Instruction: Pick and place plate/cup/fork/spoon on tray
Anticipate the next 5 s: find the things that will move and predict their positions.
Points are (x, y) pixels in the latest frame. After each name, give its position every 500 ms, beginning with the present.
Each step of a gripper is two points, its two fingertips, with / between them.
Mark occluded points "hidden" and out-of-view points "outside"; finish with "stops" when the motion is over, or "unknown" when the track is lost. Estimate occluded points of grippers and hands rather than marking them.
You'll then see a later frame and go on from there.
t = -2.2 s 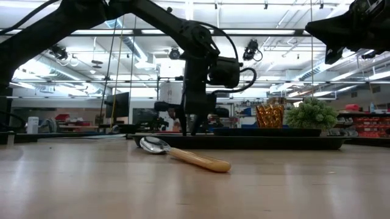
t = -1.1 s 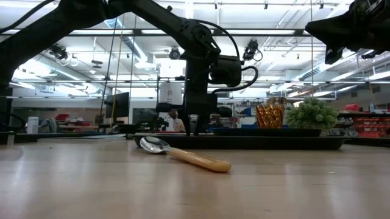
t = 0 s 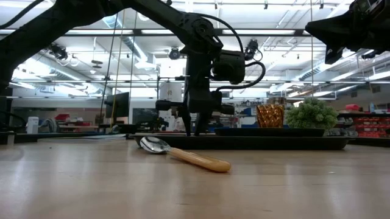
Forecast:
spoon with wooden handle: (185, 156) (185, 156) (185, 156) (185, 156) (185, 156) (183, 156) (164, 157) (149, 159) (150, 137) (163, 111) (174, 110)
left gripper: (189, 137)/(196, 136) (197, 127)/(201, 127) (201, 123)/(205, 123) (203, 119)/(209, 119) (192, 121)/(210, 118) (171, 151)/(195, 147) (154, 158)/(176, 162) (146, 159)/(164, 165) (148, 138)/(164, 142) (159, 113)/(172, 116) (169, 111)/(179, 114)

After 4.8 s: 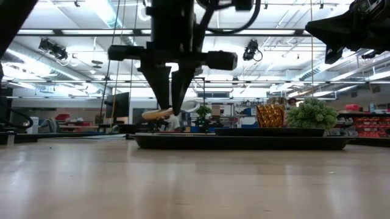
spoon with wooden handle: (171, 111) (179, 108) (172, 114) (174, 133) (172, 135) hidden hidden hidden hidden hidden hidden
left gripper: (165, 113)/(176, 116) (173, 109)/(182, 111) (168, 115)/(175, 117) (169, 133)/(177, 136) (168, 136)/(176, 137) (168, 137)/(177, 137) (167, 137)/(178, 137) (173, 95)/(179, 96) (172, 70)/(177, 70) (169, 50)/(174, 49) (166, 30)/(171, 29)
right gripper: (305, 29)/(307, 26) (305, 29)/(307, 26) (305, 29)/(307, 26) (305, 29)/(307, 26) (305, 29)/(307, 26) (305, 29)/(307, 26) (305, 29)/(307, 26) (305, 29)/(307, 26) (305, 37)/(307, 34) (305, 48)/(306, 45) (305, 59)/(306, 56)

